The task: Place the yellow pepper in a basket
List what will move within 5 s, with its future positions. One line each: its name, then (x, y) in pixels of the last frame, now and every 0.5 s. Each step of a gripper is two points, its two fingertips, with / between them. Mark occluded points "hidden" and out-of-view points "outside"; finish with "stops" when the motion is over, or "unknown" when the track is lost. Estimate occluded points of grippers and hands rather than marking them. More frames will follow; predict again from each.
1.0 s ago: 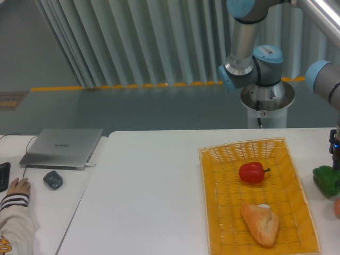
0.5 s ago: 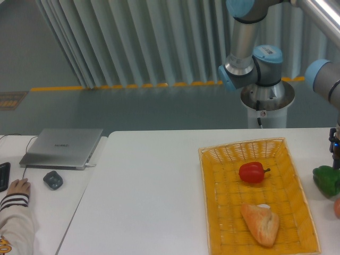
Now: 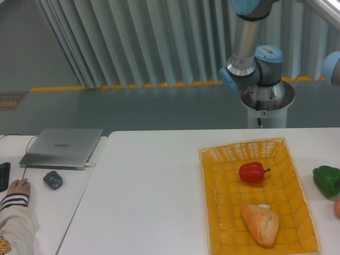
yellow bell pepper: hidden hidden hidden hidden hidden hidden hidden hidden hidden (322, 152) (271, 164)
gripper: outside outside outside outside outside outside outside outside outside (334, 157)/(318, 153) (274, 172)/(261, 167)

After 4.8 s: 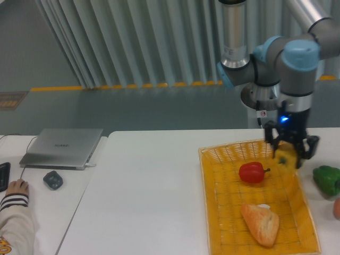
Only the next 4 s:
yellow bell pepper: (286, 158) (242, 177) (230, 187) (228, 192) (234, 190) stops
gripper: (293, 165)/(279, 160) (248, 187)/(237, 182) (237, 197)/(220, 186) (233, 193)/(214, 180) (260, 193)/(238, 180) (295, 184)/(279, 167) (314, 176)/(298, 156) (329, 166)/(314, 145) outside/(324, 147)

